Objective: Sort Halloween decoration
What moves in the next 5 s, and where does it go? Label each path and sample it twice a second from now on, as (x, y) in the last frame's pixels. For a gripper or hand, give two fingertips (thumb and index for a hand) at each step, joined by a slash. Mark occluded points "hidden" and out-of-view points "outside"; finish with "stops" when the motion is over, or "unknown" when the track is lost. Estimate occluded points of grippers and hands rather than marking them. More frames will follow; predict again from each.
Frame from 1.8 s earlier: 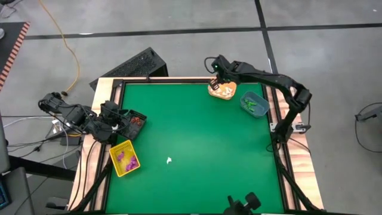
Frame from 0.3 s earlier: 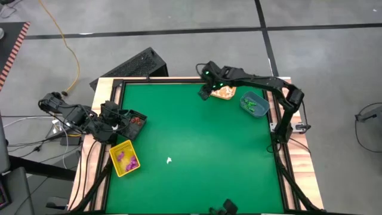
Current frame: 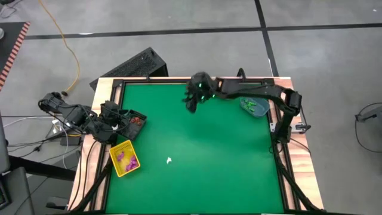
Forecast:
small white ghost decoration: (169, 160) (169, 160) (169, 160) (169, 160) (169, 160) (169, 160) (167, 156) (165, 151) (164, 137) (167, 118) (177, 105)
passer-by's hand: outside outside (333, 148)/(327, 152) (302, 47)/(302, 55) outside outside outside outside outside outside outside
robot's right gripper: (183, 99)/(186, 93) (164, 127)/(165, 119) (158, 151)/(158, 143) (164, 164)/(163, 156) (171, 163)/(170, 156) (171, 162)/(171, 158) (171, 160)/(171, 159) (167, 156)/(167, 155) (164, 140)/(164, 139) (167, 120)/(167, 119) (182, 103)/(182, 103)

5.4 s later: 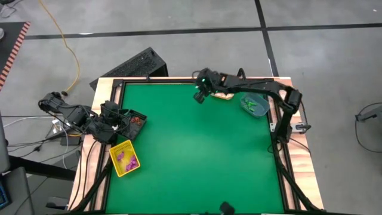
robot's left gripper: (129, 111)/(134, 115) (129, 111)/(134, 115) (129, 111)/(134, 115) (129, 111)/(134, 115) (130, 123)/(134, 127) (130, 126)/(135, 129) (131, 108)/(129, 114) (107, 88)/(105, 95) (119, 99)/(118, 105) (130, 112)/(128, 118) (138, 124)/(135, 130)
robot's right gripper: (198, 88)/(199, 88) (220, 82)/(221, 82) (224, 87)/(225, 86) (224, 88)/(227, 86) (214, 87)/(217, 84) (224, 112)/(224, 108) (229, 118)/(229, 113) (265, 107)/(263, 102) (269, 110)/(267, 106) (262, 113)/(260, 110) (254, 121)/(251, 117)

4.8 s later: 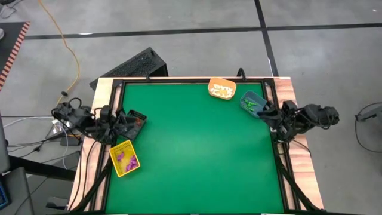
robot's left gripper: (136, 119)/(133, 126) (138, 127)/(134, 134) (138, 123)/(136, 130) (146, 129)/(145, 135) (147, 141)/(144, 147) (143, 148)/(138, 155) (143, 147)/(137, 154) (149, 131)/(147, 138) stops
robot's right gripper: (255, 118)/(253, 115) (251, 124)/(249, 120) (248, 113)/(248, 109) (238, 123)/(238, 119) (237, 123)/(238, 119) (234, 124)/(235, 120) (234, 123)/(235, 119) (234, 124)/(235, 120) (234, 121)/(235, 117) (234, 126)/(234, 122) (234, 130)/(234, 126)

